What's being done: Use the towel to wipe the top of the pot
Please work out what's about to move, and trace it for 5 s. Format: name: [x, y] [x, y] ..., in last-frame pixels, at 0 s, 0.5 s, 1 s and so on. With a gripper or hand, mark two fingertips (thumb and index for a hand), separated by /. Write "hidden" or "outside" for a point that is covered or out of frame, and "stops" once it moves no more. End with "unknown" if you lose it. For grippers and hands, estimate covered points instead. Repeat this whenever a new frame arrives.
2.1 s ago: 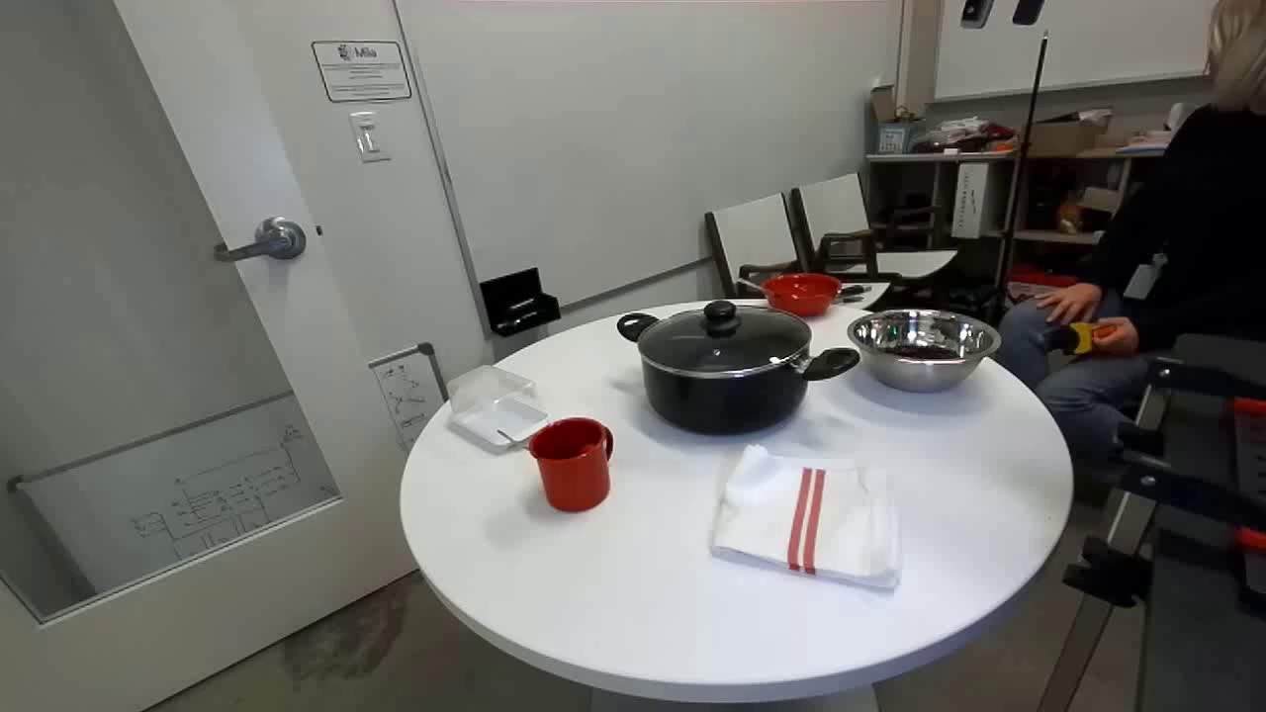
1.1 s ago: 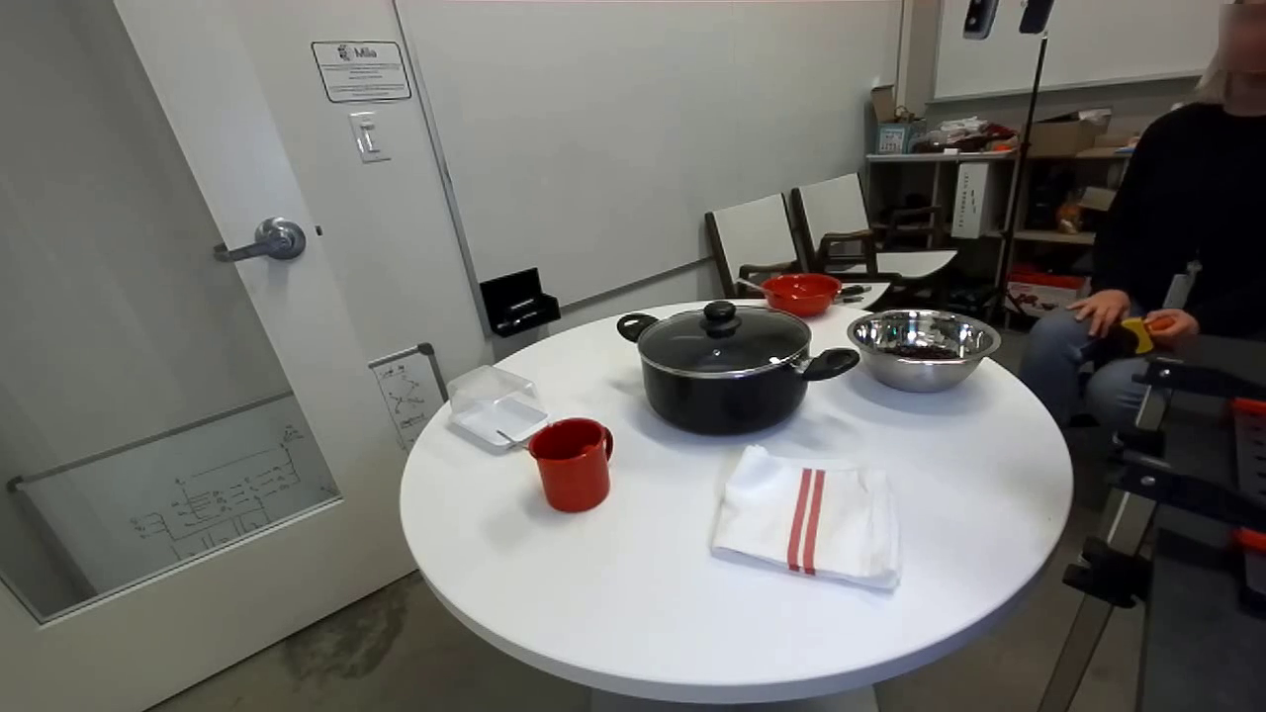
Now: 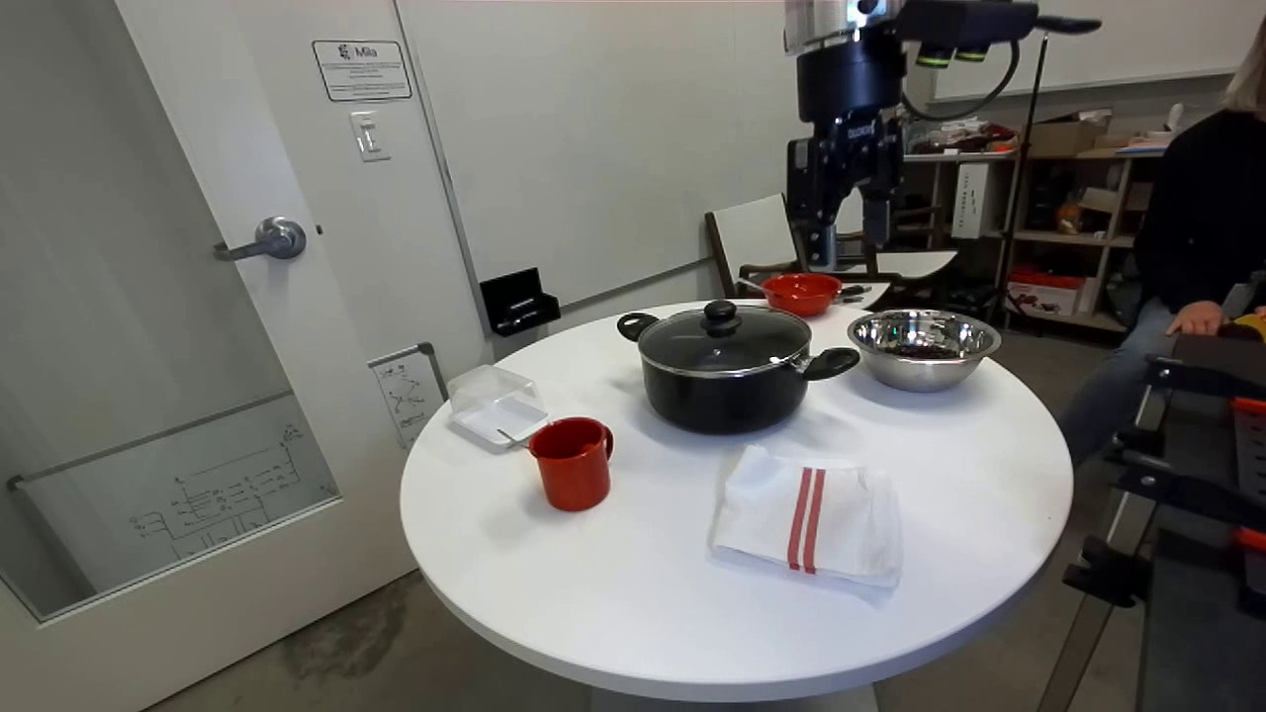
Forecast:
human hand on the left: [1216, 328]/[1193, 342] [1234, 330]/[1212, 343] [1251, 331]/[1231, 344] [1262, 332]/[1244, 344] [1262, 332]/[1242, 344] [1260, 332]/[1240, 344] [1262, 333]/[1247, 345] [1264, 334]/[1252, 346] outside outside outside
gripper: [869, 246]/[820, 273] [817, 307]/[775, 331] [811, 312]/[769, 336] [814, 358]/[733, 371] [834, 377]/[743, 397] [784, 414]/[696, 420] [801, 451]/[715, 453] [832, 481]/[747, 484] [845, 497]/[760, 500] [827, 501]/[745, 504] [833, 509]/[752, 513]

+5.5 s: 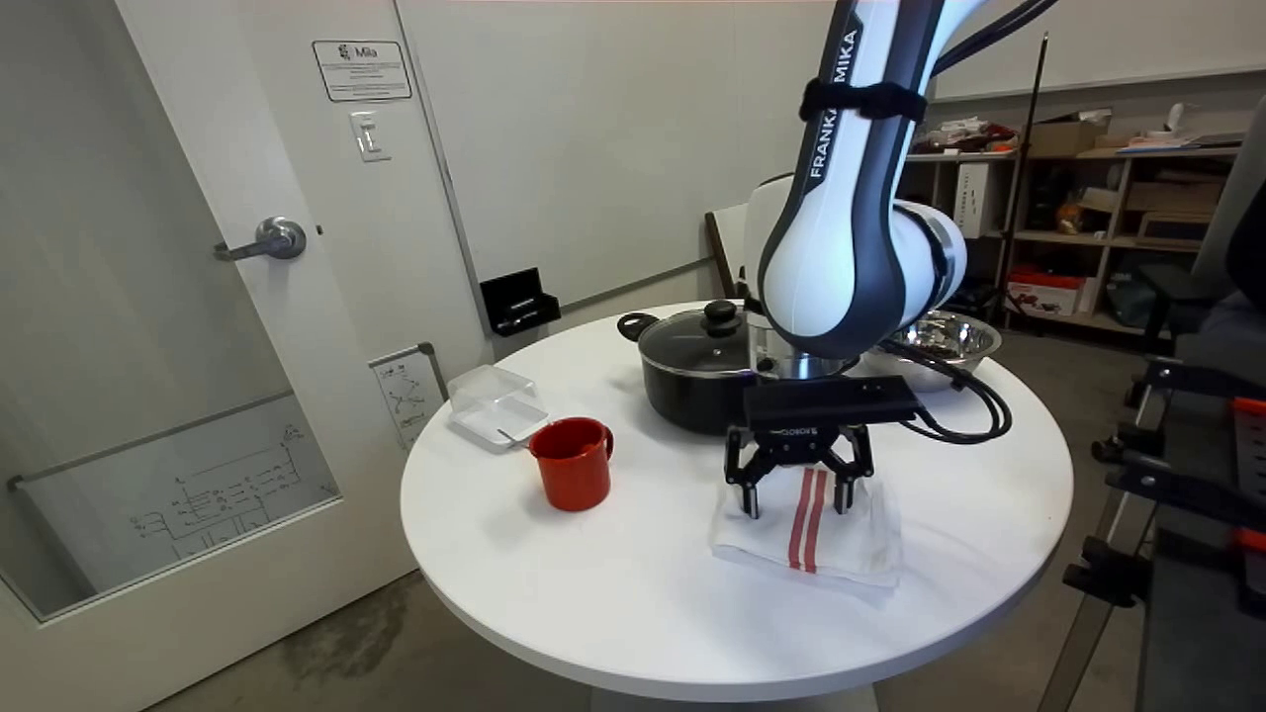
white towel with red stripes: [805, 518] [808, 519] [809, 520] [804, 521] [801, 522] [802, 522] [807, 519] [810, 516] [794, 515] [779, 514] [778, 514]
gripper: [835, 511]/[755, 515] [823, 518]/[769, 521] [824, 525]/[788, 529] [828, 517]/[766, 527] [863, 501]/[778, 530] [860, 498]/[779, 522] [867, 494]/[790, 519] [867, 497]/[792, 522] [835, 492]/[760, 510] [828, 495]/[753, 512] [817, 497]/[752, 511]

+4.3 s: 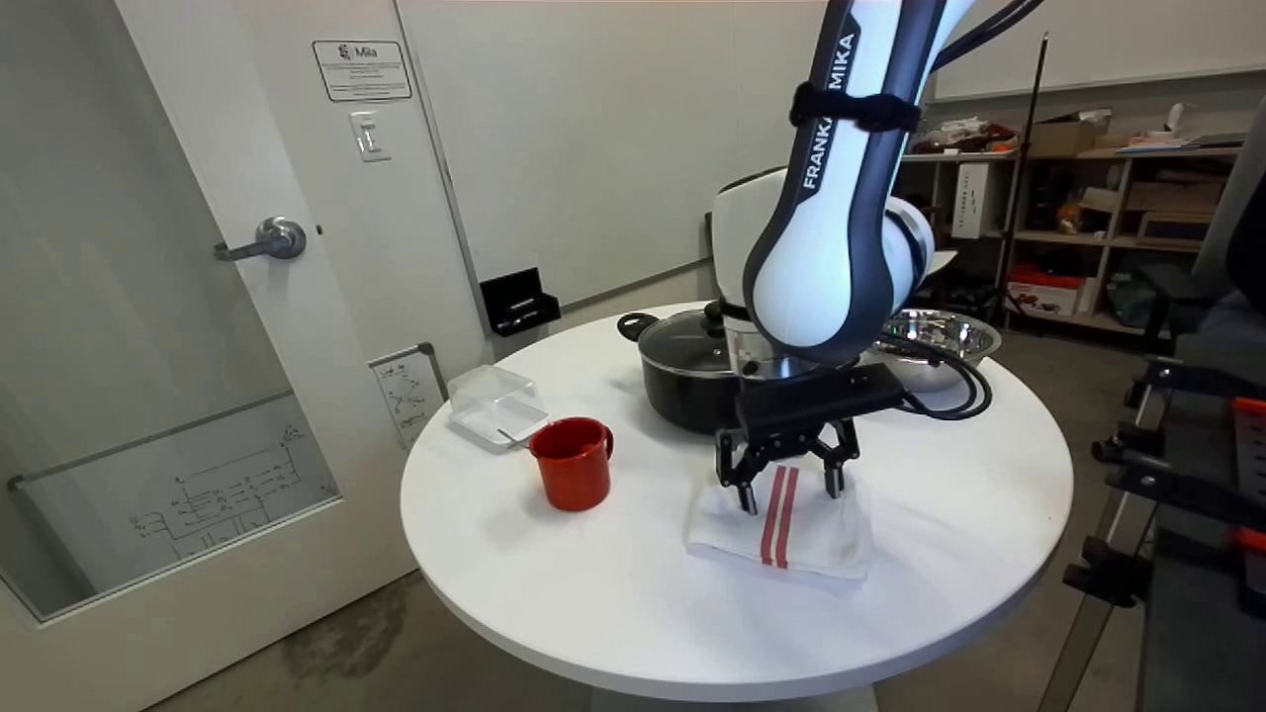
white towel with red stripes: [779, 514] [779, 514] [777, 514] [771, 515] [760, 525] stops
gripper: [828, 495]/[753, 511] [826, 494]/[751, 511] [804, 503]/[761, 511] [788, 512]/[786, 512] [781, 513]/[763, 516] [751, 507]/[684, 524] [762, 507]/[677, 550] [737, 514]/[662, 568] [737, 501]/[668, 554] [741, 505]/[674, 557] [743, 512]/[677, 561]

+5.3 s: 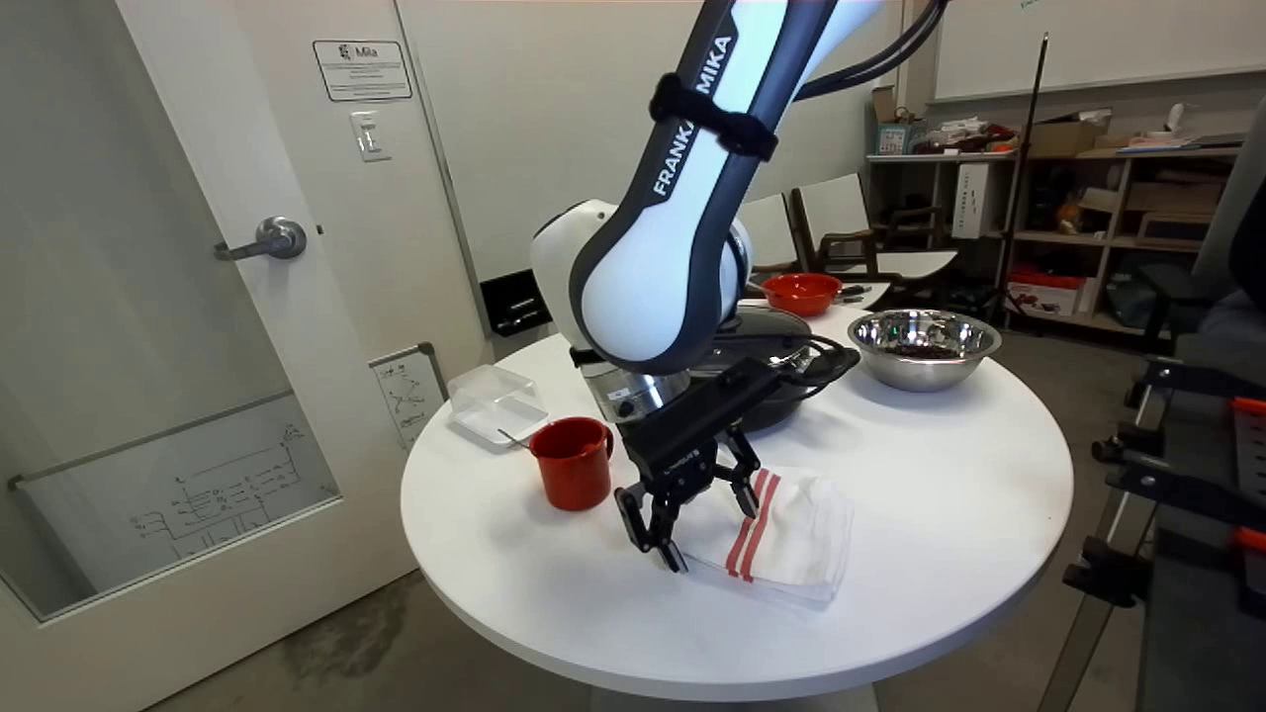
white towel with red stripes: [754, 530] [756, 530] [758, 530] [762, 530] [754, 535] [680, 561] [646, 554] [653, 544] [666, 533] [674, 521] [659, 503]
gripper: [749, 516]/[685, 567] [756, 516]/[695, 569] [767, 518]/[709, 572] [765, 538]/[738, 565] [756, 546]/[748, 553] [651, 572]/[640, 577] [624, 555]/[613, 560] [634, 551]/[625, 556] [615, 534]/[606, 538] [674, 518]/[665, 521] [671, 499]/[662, 501]

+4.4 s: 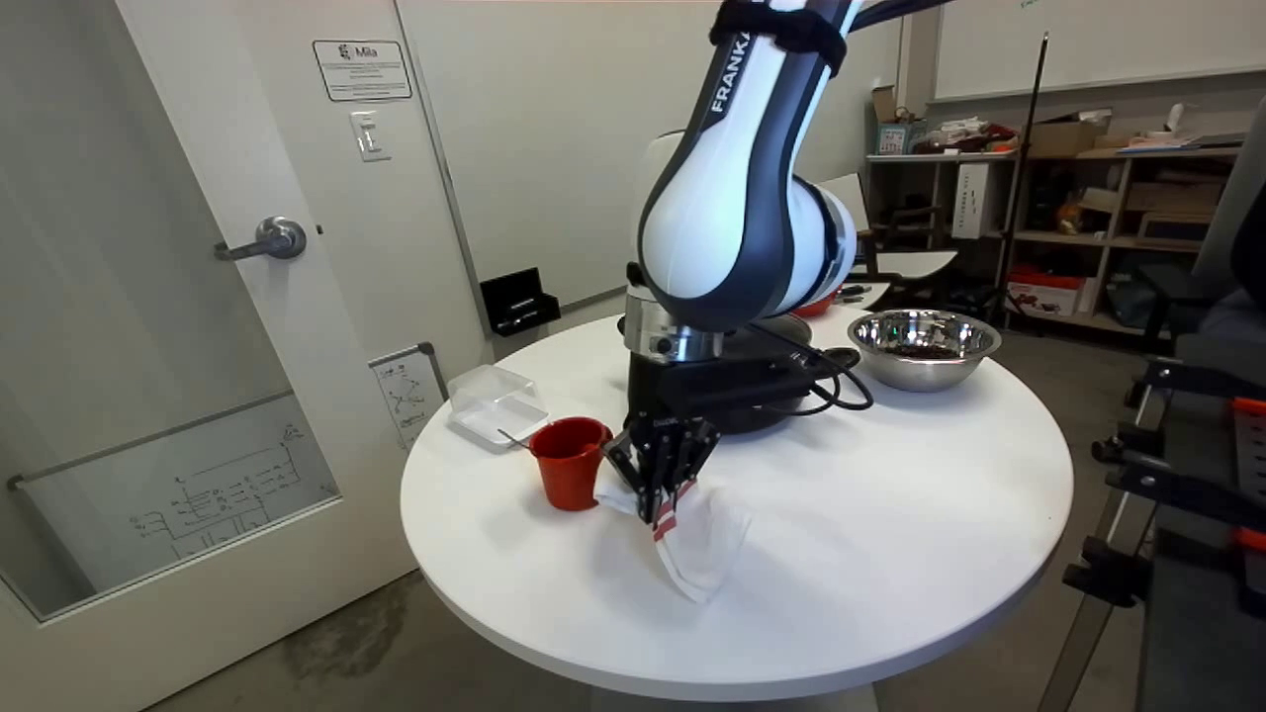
white towel with red stripes: [677, 524] [662, 507] [647, 490] [691, 536] [742, 568] [744, 573] [760, 563] [773, 542] [773, 519] [770, 524] [772, 532]
gripper: [659, 521]/[650, 524] [683, 504]/[674, 506] [609, 471]/[599, 470] [705, 516]/[695, 516] [779, 550]/[770, 552] [786, 555]/[777, 559] [803, 547]/[794, 552] [809, 518]/[801, 524] [798, 493]/[791, 500] [802, 496]/[785, 512] [813, 491]/[761, 534]

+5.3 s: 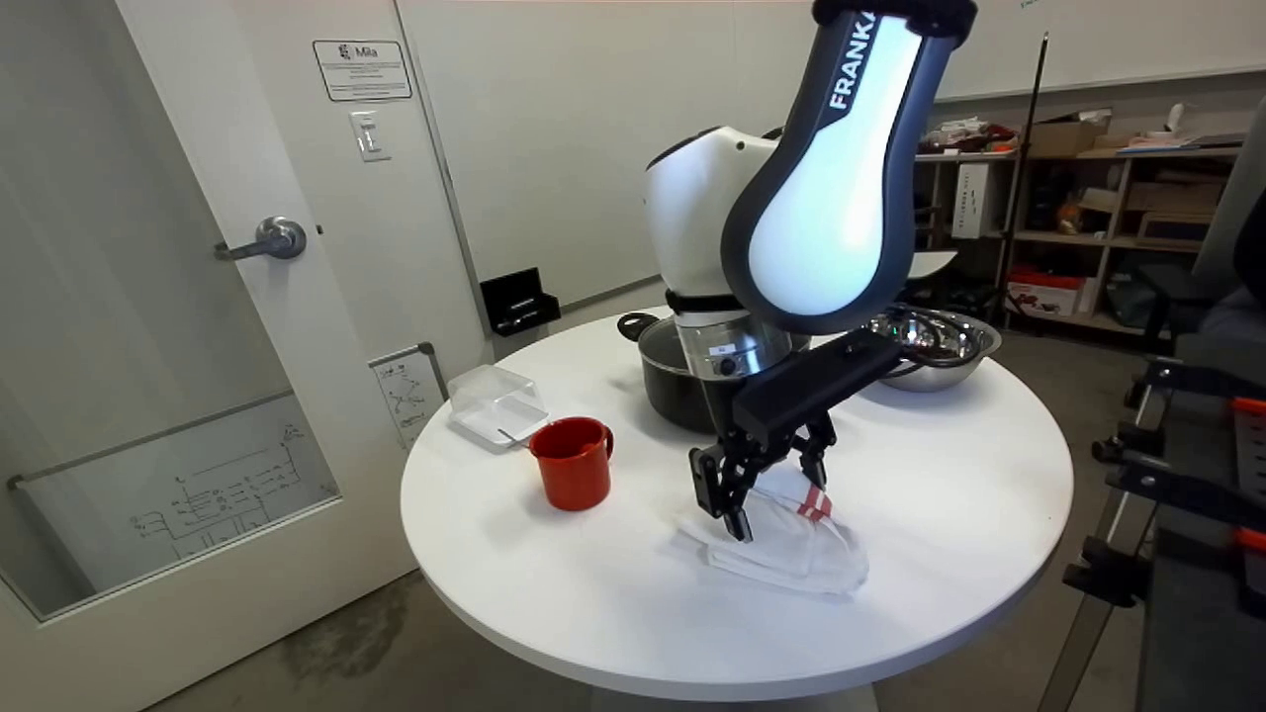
white towel with red stripes: [773, 534] [778, 532] [771, 535] [765, 541] [762, 546] [763, 550] [764, 552] [765, 552] [742, 542] [670, 440] [663, 356]
gripper: [811, 492]/[745, 538] [826, 483]/[762, 524] [794, 492]/[729, 531] [794, 499]/[730, 538] [801, 510]/[738, 551] [807, 527]/[757, 561] [787, 543]/[772, 553] [785, 545]/[776, 551] [763, 527]/[754, 533] [687, 427]/[676, 432] [666, 341]/[653, 343]

